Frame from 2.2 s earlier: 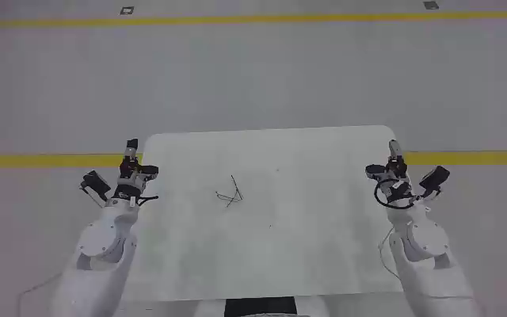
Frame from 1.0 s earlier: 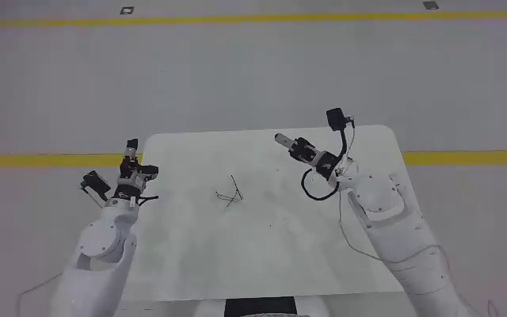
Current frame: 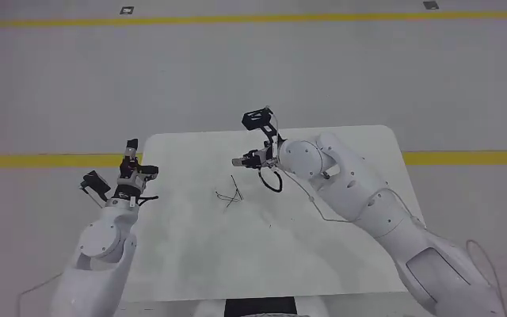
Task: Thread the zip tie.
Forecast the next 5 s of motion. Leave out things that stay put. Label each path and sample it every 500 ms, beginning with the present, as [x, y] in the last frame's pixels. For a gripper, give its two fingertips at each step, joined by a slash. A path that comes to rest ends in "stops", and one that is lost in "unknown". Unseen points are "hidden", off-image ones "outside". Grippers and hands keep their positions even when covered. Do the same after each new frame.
robot's right gripper: [230, 164]/[267, 150] [217, 200]/[237, 162] [219, 204]/[237, 166] [210, 219]/[226, 180] [205, 223]/[226, 188] [205, 223]/[226, 188] [204, 215]/[226, 180] [212, 211]/[232, 175] [213, 209]/[233, 173] [221, 201]/[229, 186] [225, 203]/[228, 195]

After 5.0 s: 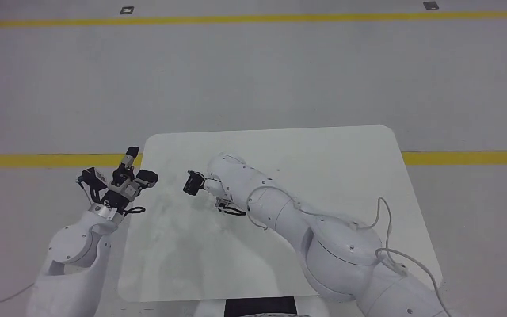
robot's right gripper: [225, 203]/[228, 195] [225, 202]/[227, 198] [223, 213]/[229, 199] [222, 209]/[225, 202] [224, 209]/[229, 200] [224, 205]/[227, 199] [224, 208]/[228, 200] [225, 206]/[227, 202] [226, 208]/[228, 204] [228, 207]/[228, 207] [228, 200]/[228, 200]

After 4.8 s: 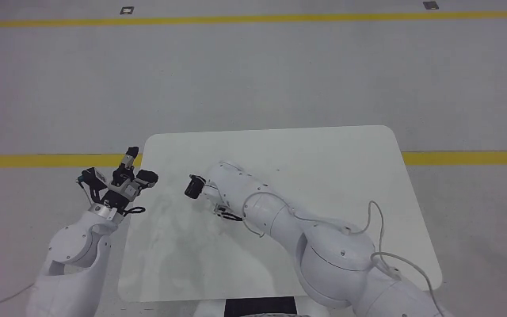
black zip tie: hidden hidden hidden hidden [204, 190] [199, 191] [202, 186] [204, 177] [206, 168] [208, 161] [207, 163]
robot's left gripper: [153, 174]/[134, 148] [153, 174]/[134, 148] [153, 174]/[134, 148] [153, 174]/[134, 148] [153, 174]/[134, 148] [153, 174]/[134, 148] [153, 174]/[134, 148] [165, 176]/[143, 153] [170, 175]/[149, 158] [190, 185]/[171, 168] [197, 186]/[178, 169]
robot's right gripper: [228, 203]/[228, 203] [226, 198]/[227, 197] [222, 193]/[223, 193] [207, 192]/[207, 192] [206, 193]/[206, 192] [197, 193]/[197, 193] [200, 189]/[201, 189] [202, 176]/[202, 176] [201, 174]/[201, 174] [207, 160]/[207, 160] [204, 163]/[204, 163]

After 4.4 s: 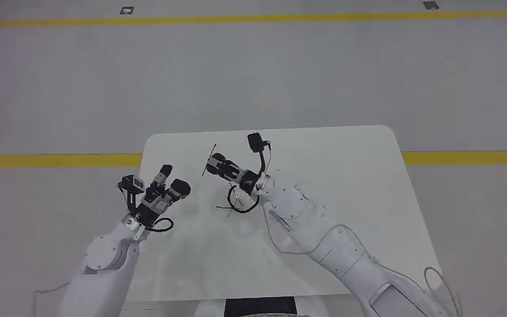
black zip tie: [208, 160] [207, 163] [207, 166] [206, 168] [208, 167] [209, 167] [208, 168] [206, 169] [206, 169] [203, 173] [201, 178]
robot's left gripper: [187, 184]/[167, 167] [195, 187]/[175, 170] [202, 186]/[185, 169] [203, 185]/[189, 168] [203, 181]/[197, 172] [204, 180]/[199, 174] [203, 179]/[202, 177] [203, 178]/[203, 177] [203, 177]/[201, 175] [202, 177]/[201, 177] [192, 181]/[192, 181]
robot's right gripper: [207, 159]/[207, 159] [205, 161]/[205, 161] [201, 165]/[201, 166] [204, 167]/[205, 167] [206, 166]/[206, 166] [207, 166]/[207, 166] [206, 167]/[207, 167] [204, 168]/[204, 168] [205, 168]/[205, 168] [204, 169]/[205, 169] [221, 165]/[229, 177]

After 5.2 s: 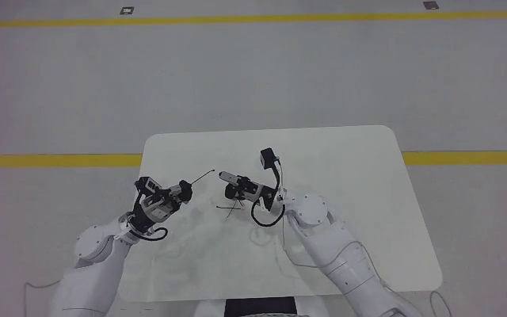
black zip tie: [200, 178] [202, 193] [204, 203] [208, 208] stops
robot's left gripper: [191, 185]/[191, 185] [190, 194]/[190, 194] [192, 205]/[192, 205] [197, 211]/[197, 211] stops
robot's right gripper: [221, 173]/[227, 188] [225, 174]/[225, 193] [223, 182]/[218, 209] [235, 173]/[225, 205] [227, 184]/[222, 202] [221, 193]/[218, 203] [219, 196]/[217, 206] [220, 196]/[218, 207] [219, 197]/[218, 203] [218, 198]/[217, 203] [219, 199]/[219, 200]

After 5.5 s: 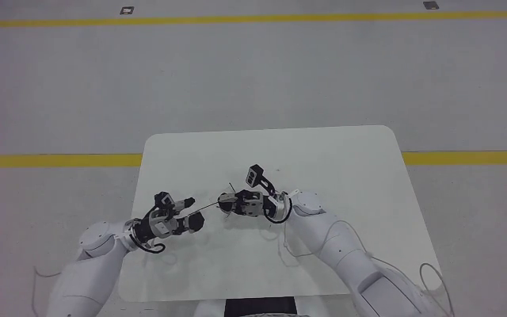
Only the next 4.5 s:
black zip tie: [204, 208] [202, 208] [199, 208] [197, 210] [195, 212] [194, 213] [193, 214] [191, 214] [189, 214] [186, 212]
robot's left gripper: [204, 220]/[193, 201] [205, 229]/[187, 194] [209, 229]/[194, 197] [209, 219]/[203, 206] [208, 217]/[203, 205] [208, 215]/[203, 207] [206, 212]/[206, 211] [206, 211]/[205, 210] [204, 210]/[204, 210] [201, 209]/[201, 209]
robot's right gripper: [218, 199]/[217, 199] [213, 198]/[213, 199] [212, 199]/[212, 200] [212, 204]/[211, 204] [210, 206]/[210, 206] [206, 208]/[206, 209] [206, 209]/[206, 209] [206, 210]/[206, 210] [214, 193]/[212, 218] [225, 181]/[220, 210]

